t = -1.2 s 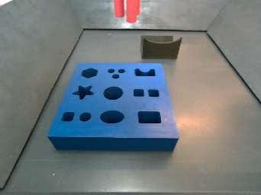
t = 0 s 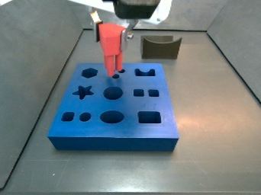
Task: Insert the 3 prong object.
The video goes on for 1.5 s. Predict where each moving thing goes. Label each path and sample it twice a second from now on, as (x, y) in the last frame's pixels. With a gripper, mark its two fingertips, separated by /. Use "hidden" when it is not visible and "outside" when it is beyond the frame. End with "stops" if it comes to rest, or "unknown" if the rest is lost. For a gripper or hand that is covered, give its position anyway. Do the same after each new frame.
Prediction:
red three-prong peg: (112, 47) (114, 51) (115, 50) (115, 61)
gripper: (98, 41)/(123, 50) (101, 46)/(125, 54) (102, 46)/(127, 52) (102, 57)/(127, 63)

